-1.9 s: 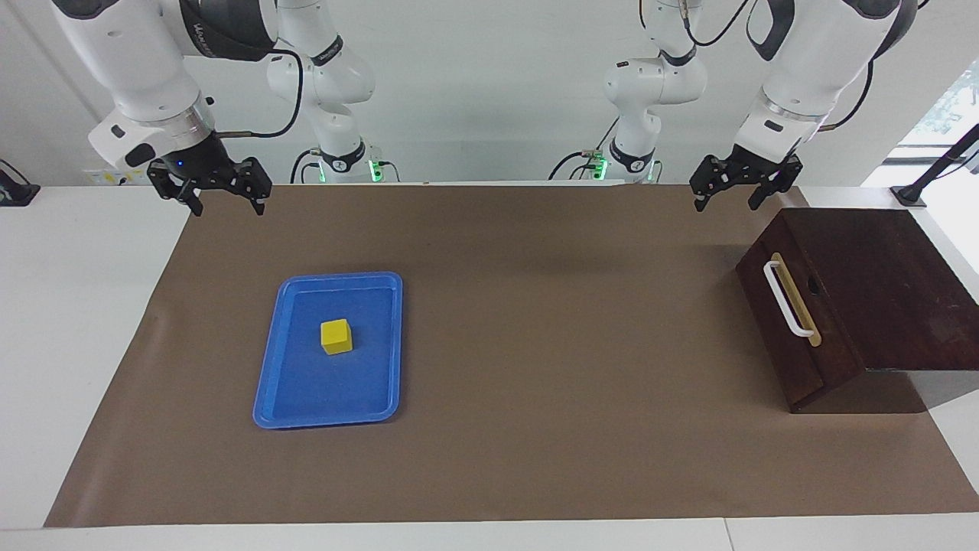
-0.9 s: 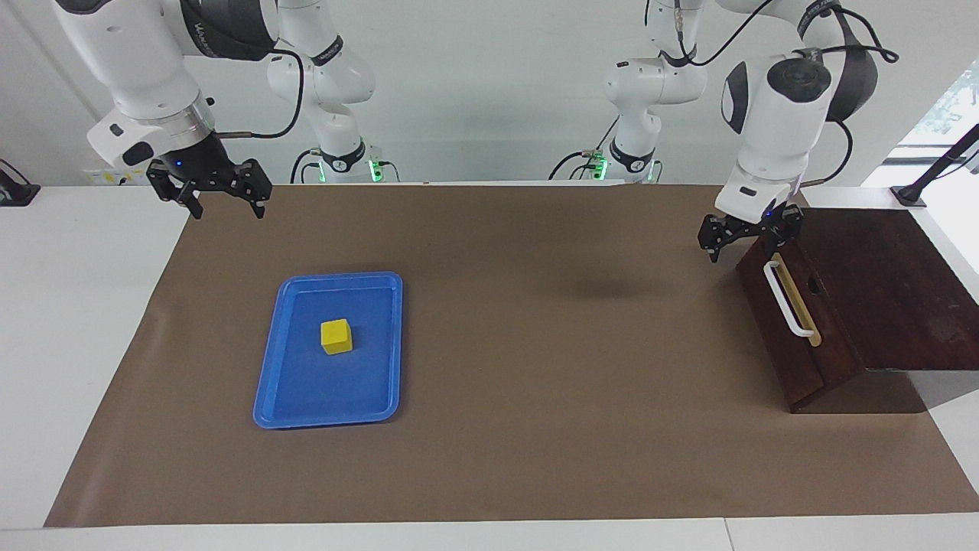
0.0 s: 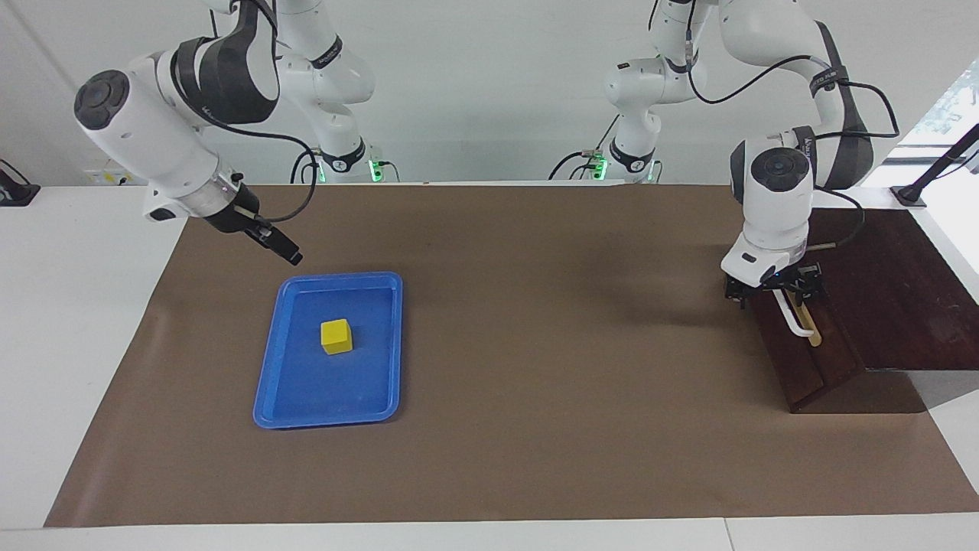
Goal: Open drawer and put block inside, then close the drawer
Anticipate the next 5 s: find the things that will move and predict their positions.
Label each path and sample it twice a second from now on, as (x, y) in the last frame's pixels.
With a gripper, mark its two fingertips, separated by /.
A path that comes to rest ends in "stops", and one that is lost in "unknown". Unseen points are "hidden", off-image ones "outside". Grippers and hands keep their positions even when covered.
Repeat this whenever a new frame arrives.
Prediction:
yellow block: (337, 335) (337, 335) (337, 335) (337, 335) (337, 335) (337, 335) (337, 335) (337, 335) (337, 334) (347, 328) (399, 315)
wooden drawer with white handle: (851, 306) (849, 306) (820, 308) (766, 308) stops
robot's left gripper: (746, 306)/(798, 302) (739, 309)/(789, 307) (702, 314)/(751, 314) (645, 308)/(692, 307) (641, 295)/(689, 293) (631, 245)/(675, 231) (596, 225)/(621, 195) (603, 250)/(597, 213) (607, 274)/(597, 235) (603, 284)/(590, 245) (596, 284)/(586, 246)
robot's right gripper: (264, 239)/(297, 260) (292, 269)/(303, 301) (312, 283)/(316, 318) (326, 303)/(329, 339) (327, 308)/(331, 343) (325, 312)/(329, 346) (326, 316)/(330, 350) (327, 317)/(331, 349) (334, 326)/(336, 345) (329, 324)/(332, 344) (391, 304)/(397, 326)

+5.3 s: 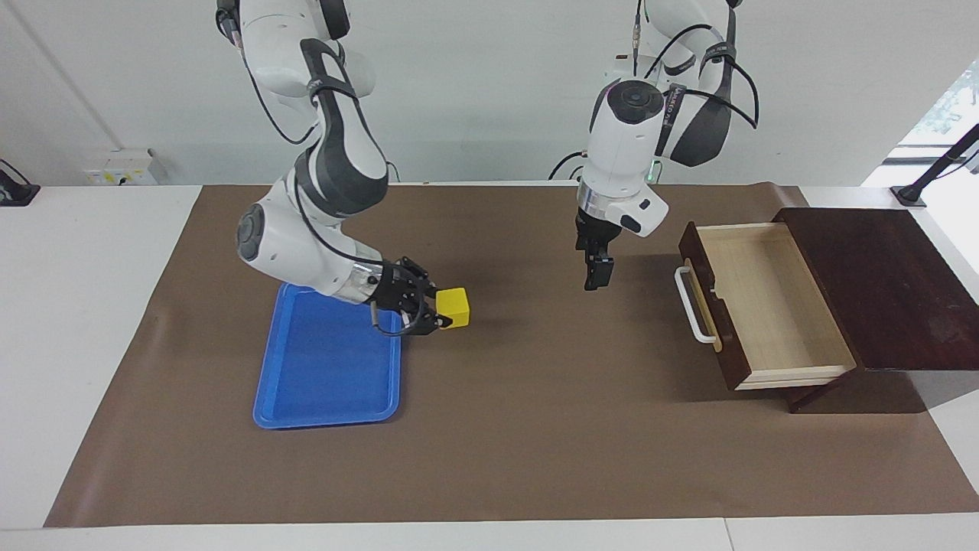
yellow block: (451, 308) (507, 299) (524, 295) (523, 295) (522, 295) (546, 291) (643, 275) (755, 263) (755, 279) (750, 280) (747, 282)
robot's left gripper: (591, 289)/(582, 252) (589, 297)/(574, 260) (547, 321)/(533, 282) (538, 319)/(526, 281) (535, 314)/(528, 291) (540, 316)/(533, 293) (656, 286)/(646, 261) (786, 284)/(775, 259) (764, 297)/(755, 274) (767, 299)/(755, 268) (710, 298)/(698, 257)
robot's right gripper: (441, 299)/(446, 323) (502, 291)/(506, 315) (516, 285)/(522, 308) (517, 284)/(522, 307) (516, 286)/(522, 310) (512, 278)/(520, 316) (504, 280)/(511, 321) (431, 283)/(441, 324) (351, 279)/(379, 305) (285, 281)/(330, 289) (222, 273)/(278, 269)

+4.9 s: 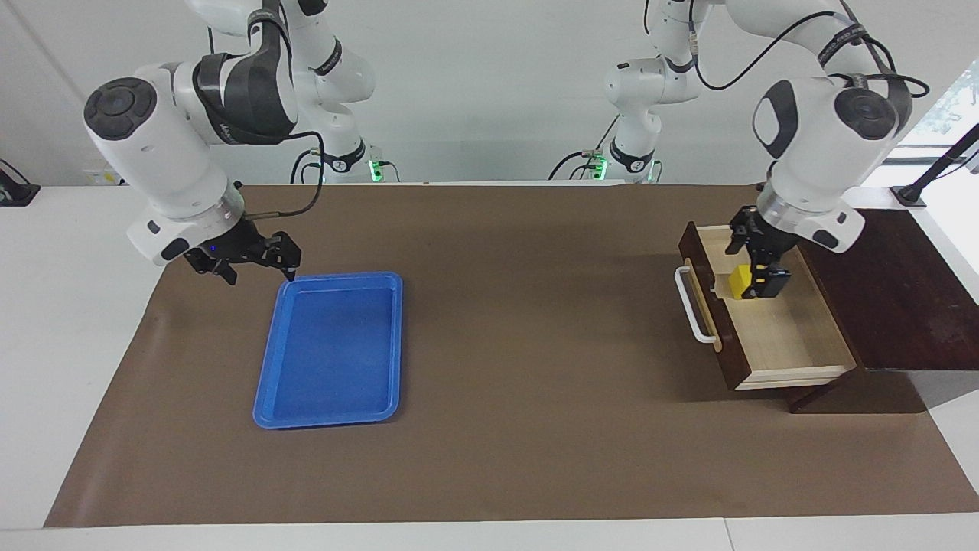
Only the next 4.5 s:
wooden drawer with white handle: (766, 308) (767, 307) (779, 303) (835, 303) (851, 306) stops
robot's left gripper: (751, 296)/(734, 255) (688, 311)/(678, 272) (725, 312)/(714, 272) (799, 307)/(783, 267) (803, 305)/(791, 265) (763, 257)/(774, 221) (722, 227)/(760, 207) (711, 227)/(757, 218) (702, 202)/(751, 197) (708, 206)/(758, 204)
robot's right gripper: (236, 280)/(290, 277) (204, 237)/(262, 233) (213, 231)/(268, 228) (208, 231)/(263, 228) (208, 224)/(263, 221) stops

